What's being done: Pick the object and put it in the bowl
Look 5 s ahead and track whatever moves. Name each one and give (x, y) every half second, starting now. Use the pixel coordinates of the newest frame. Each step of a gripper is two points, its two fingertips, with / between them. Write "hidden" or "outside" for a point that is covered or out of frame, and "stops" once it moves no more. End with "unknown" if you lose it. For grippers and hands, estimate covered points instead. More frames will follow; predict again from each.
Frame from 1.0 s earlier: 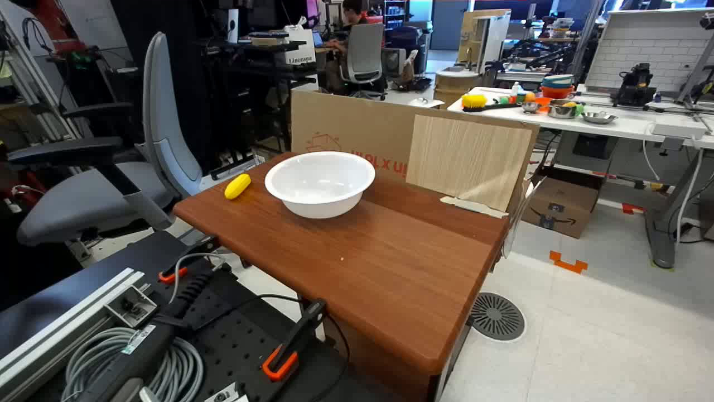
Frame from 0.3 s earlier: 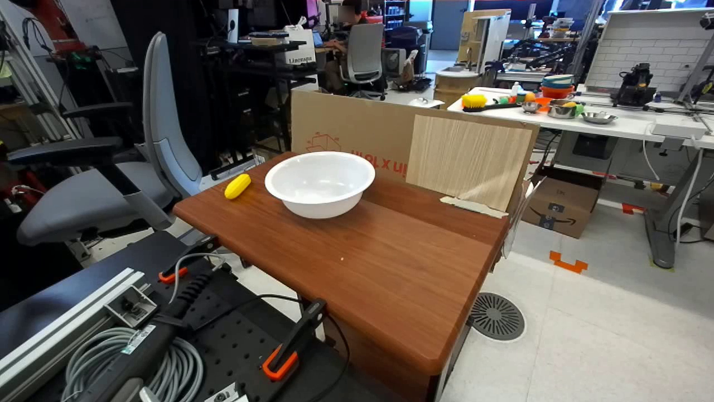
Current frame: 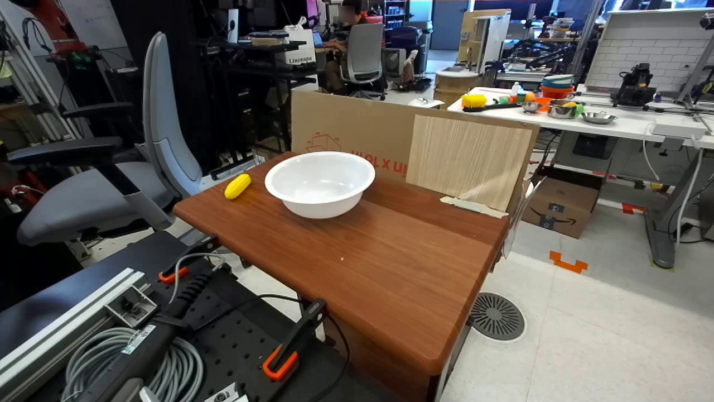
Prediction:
yellow toy corn cob: (238, 186) (238, 186) (238, 186) (238, 186) (238, 186) (238, 186) (237, 186) (236, 186) (238, 185) (250, 170) (261, 156)
gripper: outside (231, 59)/(205, 54) (223, 116)/(200, 109) (225, 142)/(204, 138) (233, 161)/(214, 158) (242, 174)/(224, 170) (256, 188)/(239, 182) (256, 191)/(245, 186) (255, 188)/(250, 185) (250, 161)/(246, 158) (260, 141)/(256, 138)

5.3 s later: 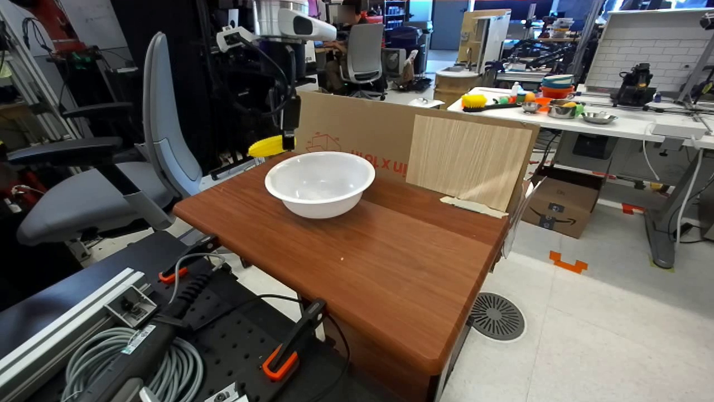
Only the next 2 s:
yellow toy corn cob: (269, 146) (279, 163) (289, 176) (309, 187) (335, 197)
gripper: (289, 149)/(286, 145) (304, 167)/(302, 162) (304, 187)/(304, 181) (315, 195)/(316, 188) (310, 191)/(312, 175)

